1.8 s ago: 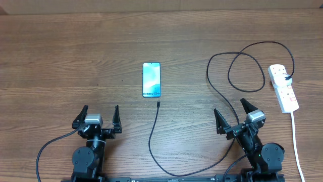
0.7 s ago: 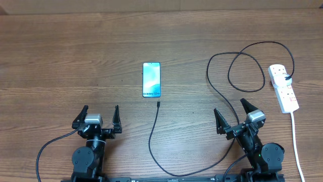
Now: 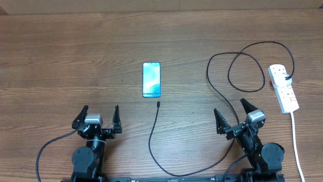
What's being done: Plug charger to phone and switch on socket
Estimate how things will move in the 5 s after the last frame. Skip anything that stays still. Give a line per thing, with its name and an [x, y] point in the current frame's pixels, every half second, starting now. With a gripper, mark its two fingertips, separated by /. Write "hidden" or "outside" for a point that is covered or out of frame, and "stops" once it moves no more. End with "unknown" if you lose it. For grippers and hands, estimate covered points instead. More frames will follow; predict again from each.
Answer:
robot's left gripper: [88, 106]/[115, 107] [88, 106]/[115, 107] [88, 106]/[115, 107] [88, 106]/[115, 107] [92, 106]/[119, 107] [95, 106]/[124, 116] [96, 92]/[126, 100] [127, 75]/[134, 74] [140, 80]/[142, 80] [136, 75]/[158, 72] [140, 80]/[161, 78]
robot's right gripper: [216, 109]/[241, 100] [216, 109]/[241, 100] [216, 109]/[241, 100] [216, 109]/[241, 100] [215, 111]/[237, 101] [218, 112]/[243, 100] [225, 90]/[250, 85] [207, 82]/[227, 85] [199, 88]/[217, 95] [198, 84]/[216, 91] [199, 84]/[216, 90]

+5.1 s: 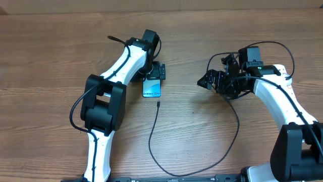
Galaxy smartphone with blue screen: [151, 79] [153, 80] [155, 86] [156, 86] [157, 86] [159, 87] [162, 87] [163, 85] [162, 83] stops
robot's left gripper: [140, 80]/[161, 78] [144, 82]/[162, 80] [145, 87]/[167, 87] [146, 85]/[168, 85] [149, 85]/[164, 86] [152, 86]/[166, 87] [155, 86]/[170, 86] [156, 85]/[171, 85] [153, 84]/[173, 83] stops
robot's right gripper: [199, 84]/[216, 90] [199, 86]/[217, 92] [199, 90]/[217, 98] [198, 89]/[216, 96] [194, 92]/[212, 97] [187, 95]/[203, 102] [158, 92]/[171, 97] [153, 89]/[166, 94] [156, 89]/[165, 92] [158, 89]/[165, 91] [158, 89]/[163, 90]

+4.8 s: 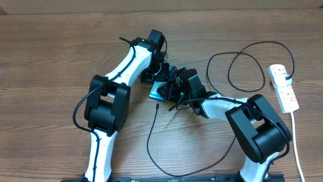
Galaxy smartphone with blue screen: [163, 83] [164, 78] [166, 73] [167, 69] [167, 66] [166, 66] [157, 68] [146, 70] [128, 68] [112, 68] [113, 75]
robot's left gripper: [155, 83]/[174, 82] [154, 83]/[174, 82] [155, 84]/[176, 83] [173, 70]/[181, 64] [177, 62]/[179, 59] [176, 60]/[177, 59] [176, 59]/[176, 59] [156, 62]/[156, 62] [140, 61]/[141, 61] [112, 62]/[112, 62] [120, 72]/[120, 72]
robot's right gripper: [159, 90]/[165, 92] [160, 90]/[163, 91] [164, 91]/[164, 91] [166, 80]/[166, 80] [165, 77]/[165, 77] [165, 79]/[165, 79] [166, 79]/[167, 83] [171, 67]/[171, 73] [181, 75]/[189, 89] [190, 70]/[213, 75] [175, 89]/[177, 89]

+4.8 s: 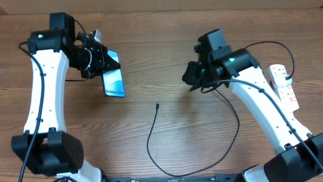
Galaxy smartphone with blue screen: [113, 73] [113, 76] stops
black charger cable plug: [157, 106] [160, 109] [163, 111] [177, 106] [197, 96] [205, 91] stops
robot's left gripper: [117, 68]/[118, 67] [122, 76]/[122, 76] [118, 76]/[118, 76] stops
robot's right gripper: [184, 80]/[190, 81] [162, 102]/[172, 103] [156, 114]/[163, 115] [194, 100]/[194, 100] [200, 96]/[212, 100] [199, 91]/[208, 95] [205, 92]/[212, 95] [206, 92]/[207, 93] [205, 92]/[206, 93] stops

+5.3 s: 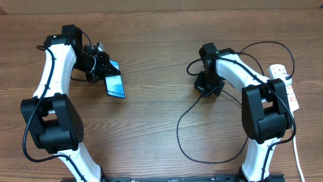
Galaxy smartphone with blue screen: [114, 79] [118, 73] [123, 64] [124, 60] [125, 59] [127, 58] [120, 58] [118, 59] stops
black charger cable plug: [203, 93] [181, 89] [163, 90] [152, 92] [144, 91] [139, 90] [159, 96] [191, 101] [204, 103] stops
robot's left gripper: [118, 74]/[118, 74] [126, 67]/[126, 66] [133, 52]/[133, 51] [133, 50]/[133, 50] [132, 50]/[132, 50] [136, 49]/[136, 49] [126, 50]/[126, 50] [123, 53]/[123, 53] stops
robot's right gripper: [203, 95]/[204, 95] [181, 93]/[181, 93] [161, 98]/[161, 98] [155, 97]/[155, 97] [146, 97]/[146, 97] [138, 95]/[138, 95] [162, 100]/[162, 100] [204, 99]/[204, 99] [201, 100]/[210, 101] [205, 100]/[209, 101] [202, 99]/[205, 100]

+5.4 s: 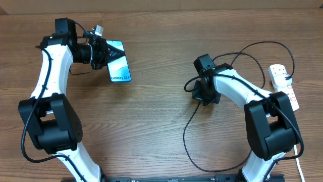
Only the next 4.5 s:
Galaxy smartphone with blue screen: [118, 61] [122, 58] [126, 55] stops
black charger cable plug: [200, 101] [175, 96] [149, 91] [136, 88] [131, 85] [130, 83] stops
robot's left gripper: [123, 55]/[123, 55] [127, 46]/[127, 46] [134, 45]/[134, 45] [135, 44]/[135, 44] stops
robot's right gripper: [202, 99]/[202, 99] [172, 91]/[173, 91] [146, 95]/[146, 95] [138, 89]/[138, 89] [132, 90]/[132, 90] [131, 85]/[131, 85] stops

